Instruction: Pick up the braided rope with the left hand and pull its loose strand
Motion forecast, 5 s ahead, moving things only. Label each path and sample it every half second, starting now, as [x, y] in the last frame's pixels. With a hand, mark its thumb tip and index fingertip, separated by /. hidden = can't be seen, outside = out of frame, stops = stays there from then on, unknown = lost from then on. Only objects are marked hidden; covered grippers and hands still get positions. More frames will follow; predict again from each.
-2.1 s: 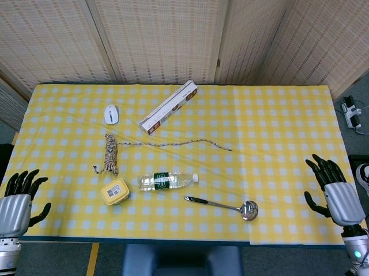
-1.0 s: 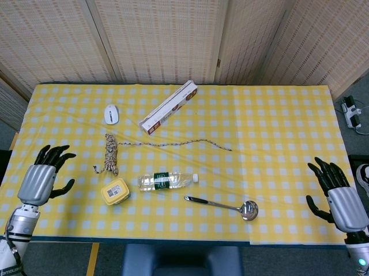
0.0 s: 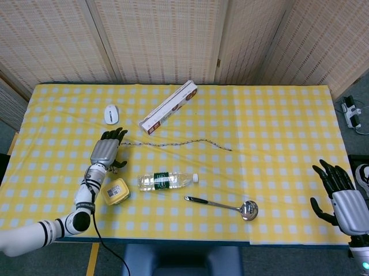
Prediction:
braided rope: [114, 151] [115, 149] [116, 148] [117, 148] [119, 148] [121, 148] [122, 148] [125, 146] [134, 146] [159, 164] [171, 182]
left robot hand: [126, 162]/[127, 131] [111, 163]/[110, 134] [106, 161]/[104, 138] [104, 161]/[103, 142] [105, 162]/[102, 144] [108, 162]/[105, 144] [109, 160]/[107, 144] [113, 157]/[111, 141] [122, 157]/[122, 142] [142, 174]/[147, 158] [155, 189]/[162, 174]
right robot hand: [312, 198]/[313, 166] [313, 199]/[315, 166] [314, 199]/[315, 166] [314, 199]/[316, 167] [314, 200]/[316, 167] [315, 200]/[317, 167] [316, 200]/[318, 168] [314, 200]/[316, 167] [307, 197]/[307, 165] [286, 186]/[281, 156] [254, 170]/[244, 150]

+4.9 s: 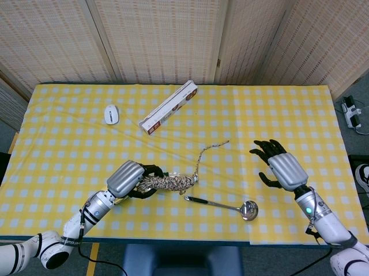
braided rope: [172, 182] [169, 178] [166, 172] [163, 170] [163, 170] [162, 169] [161, 169] [161, 169] [159, 164] [165, 163] [174, 165]
left robot hand: [155, 190]/[162, 175] [153, 187]/[159, 172] [150, 182]/[155, 167] [148, 179]/[152, 164] [148, 179]/[152, 164] [148, 179]/[152, 164] [147, 179]/[151, 164] [146, 179]/[150, 164] [145, 174]/[149, 160] [151, 173]/[155, 158] [162, 176]/[167, 160]
right robot hand: [261, 174]/[250, 151] [234, 162]/[225, 147] [215, 156]/[208, 146] [204, 155]/[198, 145] [202, 154]/[197, 147] [200, 154]/[197, 149] [199, 153]/[198, 150] [199, 152]/[198, 150] [201, 148]/[199, 145] [196, 141]/[194, 137] [182, 137]/[180, 133]

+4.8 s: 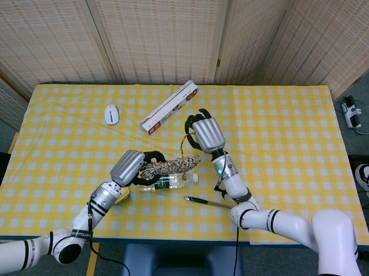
braided rope: [173, 166] [176, 165] [165, 153] [153, 133] [154, 131] [166, 145] [173, 161] [169, 164] [161, 154] [154, 141] [146, 132]
left robot hand: [159, 176]/[164, 160] [168, 175]/[172, 159] [162, 161]/[161, 148] [147, 146]/[144, 133] [147, 147]/[144, 131] [156, 160]/[156, 142] [161, 173]/[165, 155] [158, 173]/[164, 157] [151, 163]/[154, 149] [145, 151]/[145, 136] [138, 142]/[137, 127]
right robot hand: [188, 136]/[187, 132] [172, 139]/[171, 135] [175, 152]/[174, 148] [192, 164]/[191, 160] [194, 160]/[194, 156] [188, 155]/[186, 147] [180, 148]/[178, 142] [175, 149]/[174, 146] [173, 161]/[172, 157] [174, 169]/[166, 154] [183, 172]/[172, 144]

